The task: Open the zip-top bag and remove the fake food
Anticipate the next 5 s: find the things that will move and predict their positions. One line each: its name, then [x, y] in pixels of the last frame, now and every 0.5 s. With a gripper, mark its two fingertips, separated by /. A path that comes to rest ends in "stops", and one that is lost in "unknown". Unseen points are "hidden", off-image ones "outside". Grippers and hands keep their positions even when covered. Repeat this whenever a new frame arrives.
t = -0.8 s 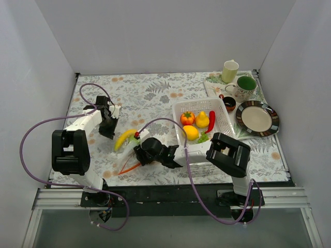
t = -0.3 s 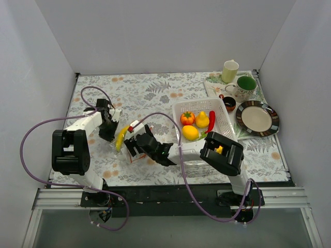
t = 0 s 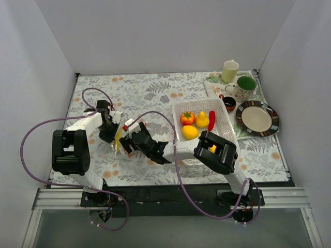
green fake apple: hidden hidden [149, 144] hidden hidden [214, 130] stops
robot's left gripper: [113, 144]/[113, 144] [113, 145]/[114, 145] [113, 145]/[114, 145] [113, 144]/[114, 145] [113, 144]/[114, 144] [114, 145]/[115, 145] [114, 145]/[115, 145] [115, 144]/[116, 144] stops
robot's right gripper: [125, 141]/[137, 131] [125, 139]/[135, 130] [138, 147]/[148, 137] [183, 125]/[198, 122] [191, 124]/[208, 121] [157, 145]/[157, 145] [139, 147]/[139, 147] [128, 155]/[131, 151] [119, 152]/[128, 143] [119, 147]/[130, 139] [132, 148]/[135, 145]

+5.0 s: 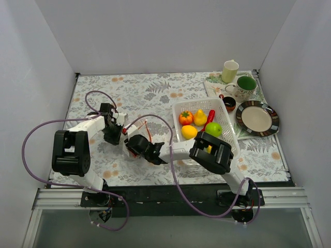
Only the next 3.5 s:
clear zip-top bag with orange seal: [133, 139] [130, 145] [135, 142] [138, 139] [135, 145] [126, 144] [123, 145] [123, 145]
yellow fake banana: hidden [148, 146] [164, 142] [167, 141] [158, 149] [184, 121] [202, 130] [205, 136]
robot's left gripper: [118, 145]/[118, 146] [114, 141]/[114, 141] [117, 140]/[118, 140] [117, 141]/[118, 141] [114, 140]/[115, 140] [113, 129]/[114, 129] [106, 112]/[122, 113] [108, 114]/[124, 115]
robot's right gripper: [131, 147]/[134, 145] [144, 153]/[148, 149] [170, 153]/[173, 148] [178, 146]/[181, 142] [161, 155]/[160, 152] [185, 118]/[190, 115] [199, 133]/[214, 128] [189, 127]/[205, 120]

